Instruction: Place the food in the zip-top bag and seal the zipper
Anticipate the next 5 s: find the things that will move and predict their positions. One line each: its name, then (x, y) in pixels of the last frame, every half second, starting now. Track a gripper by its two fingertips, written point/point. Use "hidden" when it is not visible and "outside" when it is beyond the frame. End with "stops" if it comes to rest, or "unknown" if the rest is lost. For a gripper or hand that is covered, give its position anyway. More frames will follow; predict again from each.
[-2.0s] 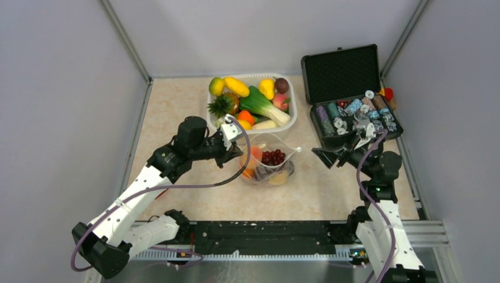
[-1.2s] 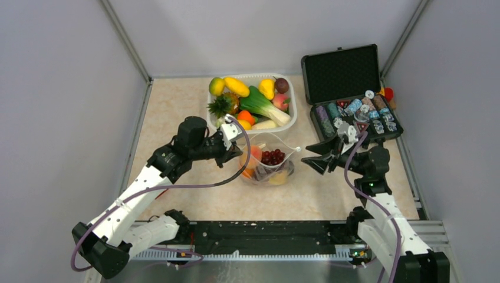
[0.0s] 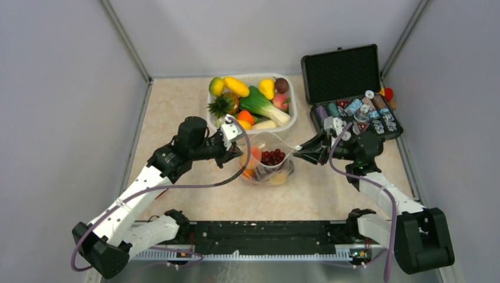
robot's left gripper: (243, 153)/(243, 153) (243, 153)/(243, 153) (237, 144)/(245, 157) (262, 121)/(271, 145) (293, 136)/(296, 152) (298, 143)/(300, 150) (299, 148)/(299, 154) (299, 150)/(299, 150) (295, 152)/(295, 152) (294, 152)/(294, 152) (290, 150)/(290, 150)

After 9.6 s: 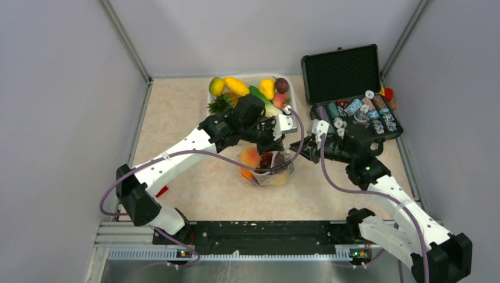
robot's left gripper: (283, 148)/(283, 148) (286, 148)/(286, 148) (287, 148)/(287, 148) (286, 147)/(286, 147) (280, 149)/(280, 149) (283, 148)/(283, 148) (286, 149)/(286, 149) (287, 147)/(287, 147) (285, 147)/(285, 147) (280, 146)/(280, 146) (273, 148)/(273, 148)

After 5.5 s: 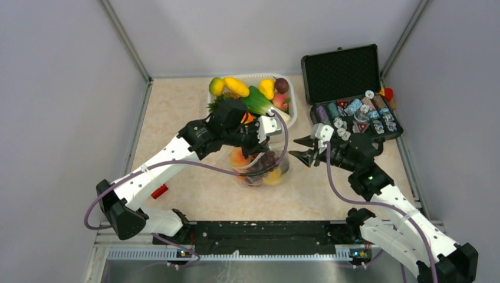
clear dotted zip-top bag of food: (259, 164) (264, 164) (270, 165) (270, 165) (271, 168) (266, 167) (266, 168) (269, 171) (273, 170) stops
robot's left gripper: (270, 149)/(270, 149) (280, 149)/(280, 149) (283, 152)/(283, 152) (284, 152)/(284, 152) (276, 151)/(276, 151) (261, 150)/(261, 150) (266, 154)/(266, 154) (272, 156)/(272, 156) (271, 153)/(271, 153) (255, 152)/(255, 152) (262, 153)/(262, 153)
robot's right gripper: (289, 150)/(293, 142) (287, 155)/(290, 144) (287, 151)/(289, 145) (286, 151)/(286, 151) (290, 147)/(290, 147) (292, 148)/(292, 148) (286, 155)/(292, 137) (283, 157)/(285, 148) (284, 150)/(284, 150) (290, 148)/(290, 148) (283, 152)/(287, 139)

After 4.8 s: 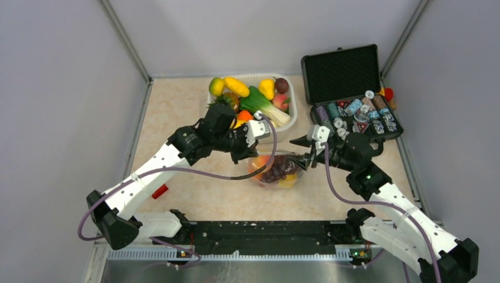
clear dotted zip-top bag of food: (276, 169) (279, 170) (280, 170) (281, 167) (279, 166) (279, 170) (273, 207) (271, 213) (271, 210) (271, 193) (271, 179)
robot's left gripper: (257, 154)/(257, 154) (267, 154)/(267, 154) (267, 153)/(267, 153) (255, 150)/(255, 150) (249, 147)/(250, 148) (250, 137)/(255, 144) (241, 130)/(253, 142) (242, 146)/(254, 159) (250, 200)/(252, 211) (248, 192)/(256, 204) (234, 160)/(252, 170)
robot's right gripper: (285, 154)/(289, 142) (275, 157)/(278, 144) (274, 153)/(274, 153) (276, 150)/(276, 150) (275, 154)/(278, 144) (282, 143)/(293, 131) (279, 159)/(288, 149) (283, 189)/(288, 185) (274, 242)/(275, 234) (262, 221)/(268, 211) (259, 207)/(265, 192)

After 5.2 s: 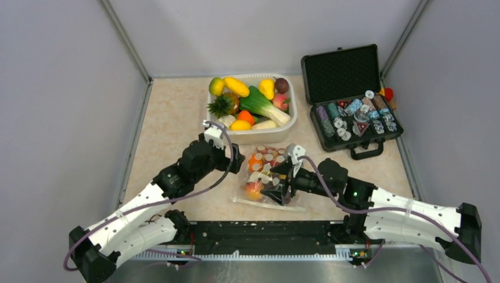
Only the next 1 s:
robot's left gripper: (223, 149)/(244, 156) (200, 133)/(223, 133) (180, 133)/(201, 127)
robot's right gripper: (261, 189)/(270, 170) (291, 149)/(314, 141) (330, 127)/(354, 130)

